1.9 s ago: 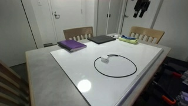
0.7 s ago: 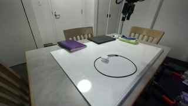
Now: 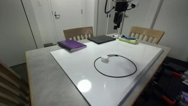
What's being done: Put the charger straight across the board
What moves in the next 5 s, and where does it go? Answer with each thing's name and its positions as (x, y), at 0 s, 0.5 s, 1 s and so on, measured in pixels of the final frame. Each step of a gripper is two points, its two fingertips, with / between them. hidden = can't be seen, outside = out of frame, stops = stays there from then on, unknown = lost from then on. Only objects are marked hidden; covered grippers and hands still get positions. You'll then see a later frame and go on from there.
gripper: (118, 28)/(115, 29) (112, 35)/(111, 36) (106, 42)/(106, 45) (105, 50)/(105, 52) (107, 51)/(108, 53) (102, 52)/(108, 53) (102, 52)/(109, 53) (101, 55)/(111, 56) (101, 56)/(112, 57) (102, 55)/(113, 57) (104, 55)/(115, 55)

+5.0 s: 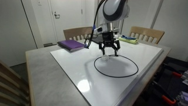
white charger with black cable: (113, 64) (113, 64) (113, 64) (113, 63) (112, 63) (113, 62) (114, 62) (115, 61) (116, 61) (117, 61) (119, 61)
gripper: (104, 55)/(115, 55) (101, 55)/(111, 57) (100, 55)/(109, 57) (101, 55)/(106, 57) (101, 52)/(104, 54) (103, 50)/(106, 52) (106, 47)/(108, 49) (110, 45)/(110, 47) (115, 44)/(114, 46) (126, 43)/(123, 45) (135, 45)/(131, 46)

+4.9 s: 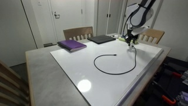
gripper: (133, 44)/(129, 46) (137, 46)/(132, 46) (136, 47)/(131, 46) (136, 45)/(128, 44) (128, 38)/(120, 37) (117, 37)/(110, 37) (114, 41)/(109, 42) (112, 46)/(111, 49) (112, 52)/(115, 56) (110, 50)/(116, 55) (108, 49)/(114, 54)

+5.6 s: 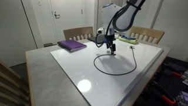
white charger with black cable: (119, 61) (119, 61) (119, 61) (119, 61) (119, 61) (118, 61) (118, 61) (116, 62) (115, 62) (114, 63) (113, 65)
gripper: (108, 49)/(112, 54) (110, 51)/(114, 55) (108, 51)/(112, 56) (107, 52)/(110, 56) (107, 52)/(110, 56) (108, 53)/(109, 55) (109, 54)/(109, 54) (102, 52)/(102, 52) (99, 53)/(100, 53) (98, 53)/(98, 53) (92, 54)/(92, 54)

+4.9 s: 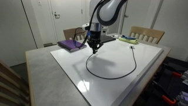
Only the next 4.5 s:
white charger with black cable: (114, 64) (111, 66) (110, 67) (110, 67) (108, 67) (105, 67) (102, 68) (100, 69) stops
gripper: (94, 53)/(94, 54) (84, 55)/(85, 55) (84, 55)/(84, 55) (83, 55)/(84, 55) (74, 56)/(75, 56) (63, 59)/(64, 59) (60, 61)/(61, 61) (51, 63)/(54, 63) (54, 55)/(64, 54) (58, 42)/(72, 41)

